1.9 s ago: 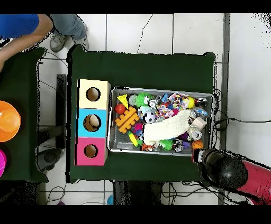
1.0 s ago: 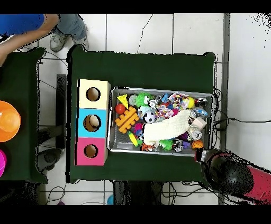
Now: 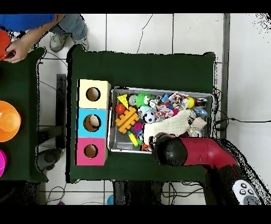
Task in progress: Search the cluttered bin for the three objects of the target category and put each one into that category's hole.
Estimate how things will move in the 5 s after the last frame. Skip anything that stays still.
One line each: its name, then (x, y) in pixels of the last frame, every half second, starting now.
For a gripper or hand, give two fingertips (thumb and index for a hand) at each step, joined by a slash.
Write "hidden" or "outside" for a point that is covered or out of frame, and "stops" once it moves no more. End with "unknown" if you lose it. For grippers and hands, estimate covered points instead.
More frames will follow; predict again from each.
light orange bowl: (3, 121) (3, 121) (3, 121) (3, 121) (3, 121) hidden (9, 15) (44, 18) (50, 21) hidden hidden
red-orange bowl: (1, 44) (2, 46) (2, 48) (1, 50) (3, 59) (5, 90) (3, 114) (2, 118) stops
human hand: (7, 50)/(4, 60) (11, 51)/(9, 62) (13, 53)/(11, 64) (12, 55)/(11, 66) (16, 62)/(15, 73) (22, 81)/(26, 92) (25, 68)/(24, 72) (76, 52)/(81, 55) (81, 46)/(86, 49) outside outside
gripper: (156, 138)/(165, 136) (156, 133)/(165, 132) (161, 122)/(170, 121) (161, 115)/(169, 115) (156, 116)/(165, 115) (156, 117)/(164, 116) (156, 117)/(164, 116) (156, 117)/(164, 116) (158, 114)/(166, 113) (160, 111)/(169, 110) (152, 116)/(161, 114)

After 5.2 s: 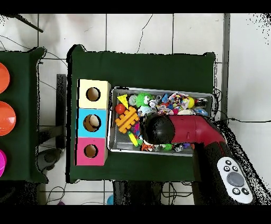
gripper: (148, 119)/(157, 117) (149, 126)/(157, 125) (151, 129)/(159, 128) (152, 130)/(160, 129) (151, 131)/(160, 130) (150, 132)/(158, 131) (150, 134)/(158, 133) (150, 134)/(158, 133) (150, 134)/(158, 134) (150, 135)/(157, 134) (149, 136)/(156, 135)

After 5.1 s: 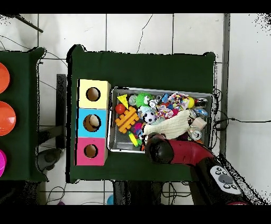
gripper: (149, 136)/(157, 135) (149, 135)/(157, 134) (149, 135)/(157, 134) (150, 134)/(158, 133) (153, 130)/(161, 130) (152, 129)/(160, 128) (146, 126)/(154, 125) (144, 127)/(153, 126) (143, 132)/(151, 131) (142, 135)/(150, 134) (142, 134)/(150, 133)

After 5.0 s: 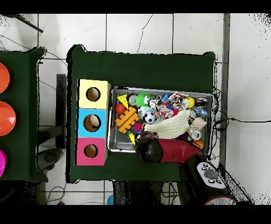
cream knitted cloth: (167, 129) (167, 129) (167, 129) (167, 129) (167, 129) (167, 129) (168, 129) (169, 128) (171, 127) (171, 127) (173, 126)
gripper: (142, 134)/(150, 133) (143, 134)/(151, 133) (143, 134)/(151, 133) (143, 134)/(151, 133) (147, 134)/(147, 134) (147, 134)/(147, 134) (149, 134)/(149, 134) (158, 137)/(158, 137) (167, 133)/(167, 133) (171, 129)/(171, 129) (174, 128)/(174, 128)

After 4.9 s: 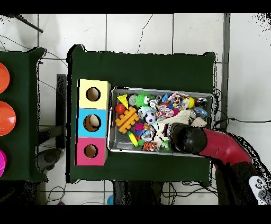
cream knitted cloth: (172, 126) (175, 126) (178, 125) (178, 124) (178, 124) (180, 124) (186, 123) (189, 124) stops
gripper: (173, 128)/(173, 128) (178, 127)/(178, 127) (184, 124)/(184, 124) (184, 122)/(184, 122) (183, 121)/(183, 121) (187, 120)/(187, 120) (199, 125)/(199, 125) (206, 122)/(206, 122) (204, 120)/(204, 120) stops

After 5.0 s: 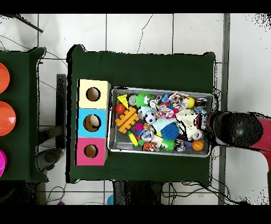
gripper: (203, 120)/(205, 120) (200, 120)/(210, 121) (200, 119)/(210, 120) (187, 116)/(197, 115) (173, 114)/(183, 112) (172, 115)/(182, 114) (173, 120)/(182, 119) (167, 119)/(176, 118) (159, 117)/(168, 114) (156, 115)/(165, 112) (158, 117)/(166, 115)

